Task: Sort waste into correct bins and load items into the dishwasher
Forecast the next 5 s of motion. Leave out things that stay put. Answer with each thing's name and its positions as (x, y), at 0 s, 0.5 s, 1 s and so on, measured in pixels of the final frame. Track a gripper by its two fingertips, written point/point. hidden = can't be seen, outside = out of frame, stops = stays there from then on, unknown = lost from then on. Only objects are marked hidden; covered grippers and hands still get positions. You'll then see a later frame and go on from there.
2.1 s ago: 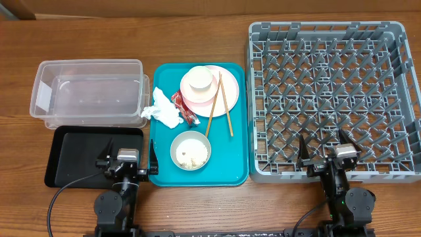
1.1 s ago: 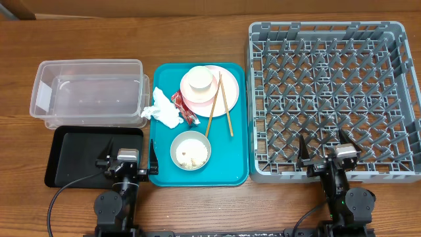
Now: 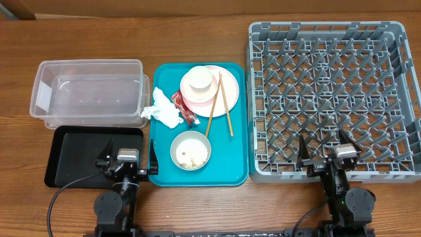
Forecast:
robot's left gripper: (114, 138)/(151, 140) (114, 138)/(151, 140) (127, 133)/(164, 146) (121, 123)/(161, 133) (143, 110)/(143, 110) (157, 120)/(157, 120) (167, 119)/(178, 115) (168, 122)/(179, 118) (167, 121)/(178, 117) (166, 127)/(176, 124) (171, 126)/(171, 126)

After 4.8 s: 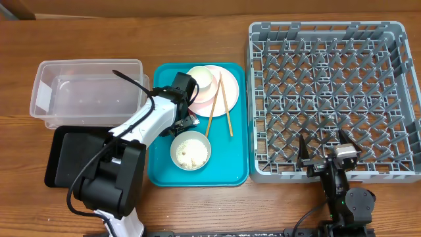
red snack wrapper: (185, 109) (185, 109) (185, 109) (185, 109) (185, 109) (185, 109) (185, 109) (185, 109) (185, 109) (185, 109) (177, 106)
robot's left gripper: (171, 126)/(172, 126) (170, 125)/(170, 125) (163, 84)/(164, 84) (112, 79)/(112, 79) (113, 98)/(114, 98) (115, 103)/(121, 99) (153, 88)/(153, 88) (188, 107)/(197, 105) (180, 113)/(189, 110) (182, 119)/(187, 117) (181, 113)/(181, 113)

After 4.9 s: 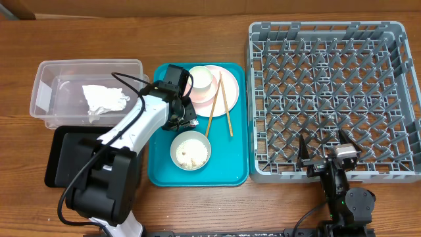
red snack wrapper: (184, 110) (147, 90) (126, 95) (133, 97) stops
robot's left gripper: (183, 118)/(183, 118) (147, 86)/(147, 86) (121, 102)/(121, 102) (120, 110)/(126, 107) (140, 97)/(140, 97) (208, 139)/(208, 139) (223, 157)/(231, 159) (210, 150)/(217, 151) (207, 154)/(215, 156) (207, 157)/(213, 158) (209, 158)/(210, 158)

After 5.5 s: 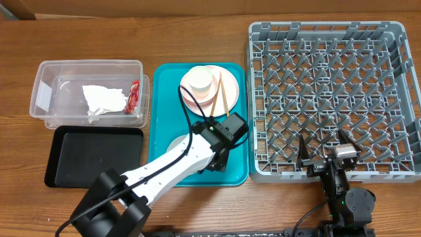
grey bowl: (186, 154) (169, 152) (139, 147) (112, 146) (99, 144) (92, 137) (90, 129) (90, 126) (94, 128) (100, 129) (131, 138)
leftover white rice: hidden (162, 155) (137, 151) (109, 152) (99, 158) (94, 164) (95, 162) stops
robot's left gripper: (206, 159)/(206, 159) (188, 157)/(188, 157) (157, 141)/(158, 141) (122, 132)/(123, 132) (97, 138)/(97, 138) (90, 133)/(90, 133) (87, 128)/(87, 128) (85, 125)/(85, 125) (85, 126)/(85, 126) (92, 124)/(92, 124) (173, 118)/(173, 118)

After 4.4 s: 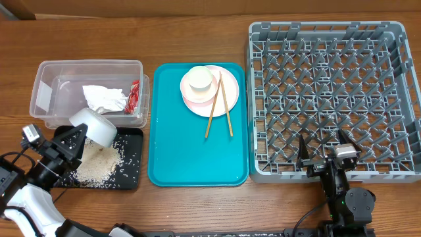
grey bowl: (93, 127) (125, 136) (156, 146) (173, 151) (169, 150) stops
robot's left gripper: (87, 125)/(86, 125) (152, 115)/(152, 115) (209, 155)/(209, 155) (187, 149)/(187, 149) (185, 145)/(191, 145) (184, 98)/(195, 95) (138, 88)/(159, 75) (123, 95)/(150, 76) stops
robot's right gripper: (301, 137)/(338, 131) (301, 137)/(338, 131) (301, 137)/(338, 130) (301, 137)/(338, 131) (301, 137)/(338, 130) (295, 137)/(327, 128) (275, 99)/(303, 100) (225, 115)/(226, 115) (225, 111)/(231, 111) (221, 110)/(228, 109) (225, 117)/(231, 115)

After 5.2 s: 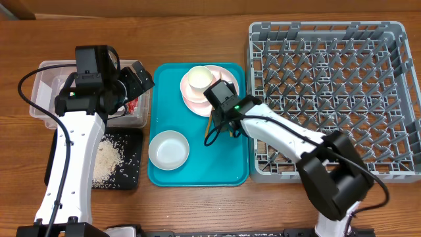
wooden chopstick: (226, 104) (224, 104) (234, 74) (261, 76) (262, 83) (262, 88) hidden hidden hidden hidden hidden
robot's right gripper: (226, 120)/(232, 118) (231, 124)/(232, 124) (237, 99)/(238, 98) (270, 101)/(271, 101) (264, 106)/(265, 106) (264, 108)/(265, 107) (264, 111)/(266, 111) (217, 101)/(220, 101) (206, 117)/(213, 118) (197, 118)/(227, 122) (209, 117)/(221, 120)

